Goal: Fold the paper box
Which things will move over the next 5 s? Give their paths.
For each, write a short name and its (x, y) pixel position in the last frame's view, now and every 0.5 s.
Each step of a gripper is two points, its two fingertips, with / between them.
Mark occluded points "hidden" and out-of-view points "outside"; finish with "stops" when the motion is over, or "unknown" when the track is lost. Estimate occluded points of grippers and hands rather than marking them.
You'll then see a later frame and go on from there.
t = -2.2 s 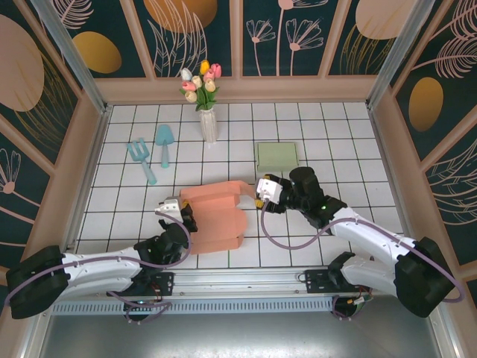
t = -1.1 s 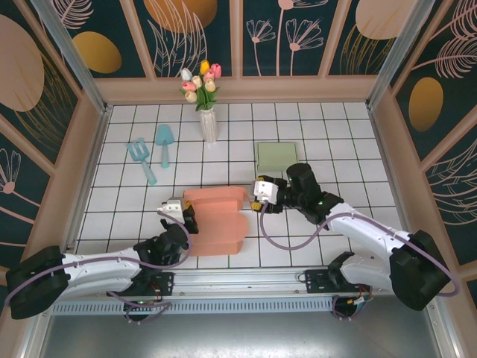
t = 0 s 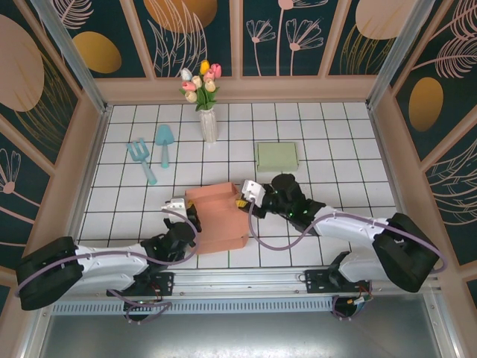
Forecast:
salmon pink paper box: (216, 218) (218, 214) (222, 211) (225, 211) (225, 210) (225, 209) (225, 208) (227, 210) (221, 210) (227, 209) (236, 209)
robot's left gripper: (190, 202)/(190, 202) (191, 202)/(192, 202) (194, 202)/(195, 202) (197, 204)/(198, 204) (199, 204)/(200, 204) (200, 203)/(201, 203) (199, 202)/(200, 202) (200, 200)/(201, 200) (196, 200)/(196, 200) (199, 193)/(200, 193) (210, 191)/(211, 191)
robot's right gripper: (237, 201)/(240, 192) (231, 195)/(236, 189) (234, 189)/(238, 184) (234, 188)/(239, 183) (235, 187)/(241, 182) (241, 180)/(245, 178) (241, 180)/(248, 177) (244, 187)/(256, 181) (257, 188)/(272, 181) (266, 192)/(283, 184) (277, 188)/(296, 180)

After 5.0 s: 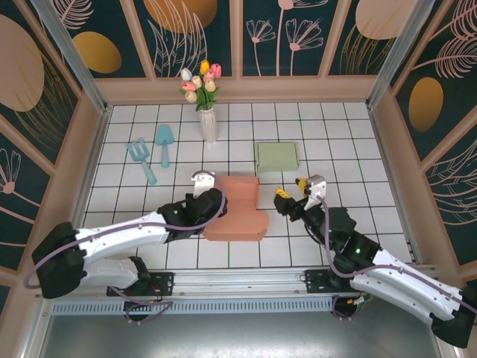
salmon pink paper box: (236, 209) (258, 210) (264, 207) (262, 200) (246, 205) (241, 207) (241, 207) (242, 207) (243, 207) (243, 207) (250, 205)
robot's left gripper: (210, 191)/(211, 191) (240, 193)/(241, 194) (249, 189)/(250, 189) (254, 164)/(264, 174) (230, 173)/(246, 178) (199, 202)/(216, 199) (193, 207)/(210, 203) (194, 209)/(211, 205) (201, 207)/(218, 203) (196, 208)/(213, 203) (196, 209)/(213, 205)
robot's right gripper: (277, 188)/(296, 180) (283, 188)/(302, 182) (288, 187)/(307, 182) (289, 187)/(308, 182) (289, 188)/(308, 183) (277, 193)/(296, 186) (250, 195)/(269, 185) (263, 188)/(272, 185) (263, 189)/(279, 185) (250, 199)/(267, 191) (262, 192)/(274, 190)

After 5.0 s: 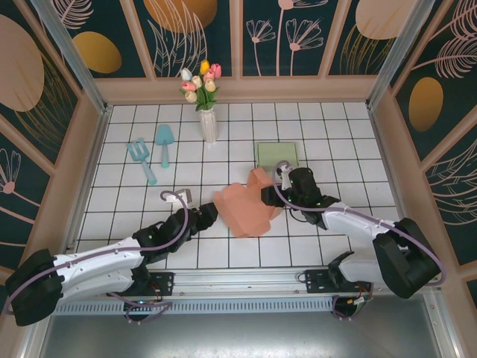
salmon pink paper box: (250, 205) (251, 203) (249, 187) (246, 171) (243, 190) (245, 206) (246, 210) (243, 212) (241, 214) (242, 206) (245, 197)
robot's left gripper: (196, 209)/(213, 205) (209, 212)/(225, 207) (227, 198)/(228, 198) (226, 165)/(227, 165) (227, 179)/(228, 180) (231, 191)/(231, 191) (230, 193)/(230, 194) (230, 196)/(230, 196) (230, 199)/(231, 199) (206, 164)/(218, 174) (167, 138)/(194, 136)
robot's right gripper: (263, 192)/(274, 190) (268, 192)/(277, 192) (267, 190)/(280, 188) (278, 167)/(296, 153) (271, 166)/(285, 147) (269, 170)/(279, 148) (258, 186)/(262, 163) (250, 201)/(250, 184) (247, 198)/(247, 198) (258, 185)/(258, 185) (262, 185)/(262, 185)

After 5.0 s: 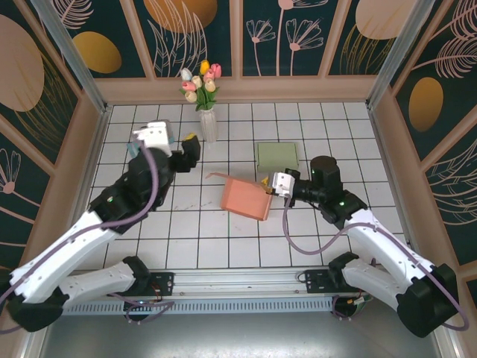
robot's left gripper: (163, 137)/(191, 135) (201, 161)/(218, 156) (213, 172)/(226, 165) (209, 175)/(220, 165) (196, 151)/(215, 140) (209, 171)/(225, 163) (224, 174)/(239, 167) (224, 179)/(238, 171) (226, 174)/(239, 165) (227, 174)/(241, 165) (226, 191)/(240, 183)
robot's right gripper: (262, 184)/(262, 184) (261, 184)/(261, 184) (258, 183)/(258, 183) (254, 185)/(254, 185) (253, 190)/(253, 189) (256, 194)/(256, 194) (259, 191)/(259, 191) (259, 194)/(260, 193) (261, 193)/(262, 193) (262, 193)/(263, 192) (259, 205)/(265, 195)

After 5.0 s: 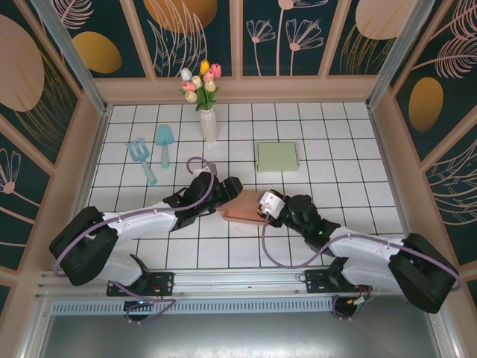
salmon pink paper box: (245, 207) (243, 210) (241, 213) (231, 220) (238, 222) (247, 219) (247, 219) (247, 219) (248, 219) (258, 213) (259, 217)
robot's left gripper: (226, 191)/(240, 184) (226, 194)/(239, 187) (223, 191)/(236, 183) (213, 184)/(227, 176) (216, 187)/(230, 179) (192, 171)/(209, 164) (181, 179)/(199, 173) (201, 185)/(215, 179) (211, 193)/(222, 186) (226, 202)/(238, 194) (226, 194)/(239, 186)
robot's right gripper: (259, 205)/(265, 194) (259, 212)/(269, 198) (252, 216)/(261, 201) (241, 227)/(244, 207) (245, 229)/(241, 201) (258, 215)/(260, 186) (257, 205)/(266, 173) (278, 172)/(304, 169) (273, 191)/(290, 201) (264, 198)/(278, 209) (273, 193)/(292, 201)

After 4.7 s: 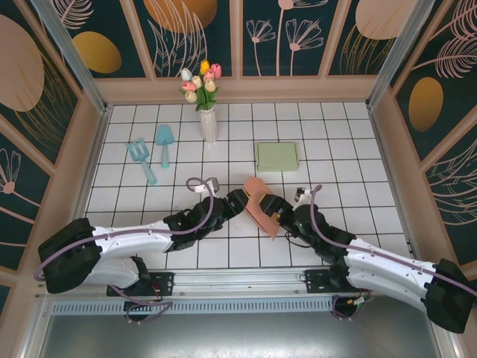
salmon pink paper box: (263, 209) (256, 222) (251, 219) (251, 223) (255, 219) (255, 218) (255, 218) (254, 217) (252, 216) (248, 215) (245, 209)
robot's left gripper: (233, 201)/(245, 194) (214, 189)/(228, 179) (213, 194)/(232, 185) (227, 203)/(246, 194) (220, 188)/(242, 180) (202, 171)/(226, 165) (195, 173)/(221, 167) (193, 173)/(219, 167) (195, 174)/(221, 169) (209, 182)/(230, 176) (225, 192)/(242, 184)
robot's right gripper: (262, 198)/(276, 209) (276, 194)/(298, 200) (268, 204)/(291, 205) (260, 207)/(279, 210) (261, 205)/(280, 208) (257, 199)/(281, 193) (250, 215)/(260, 198) (261, 213)/(264, 203) (264, 211)/(264, 211) (260, 204)/(260, 204) (259, 200)/(259, 200)

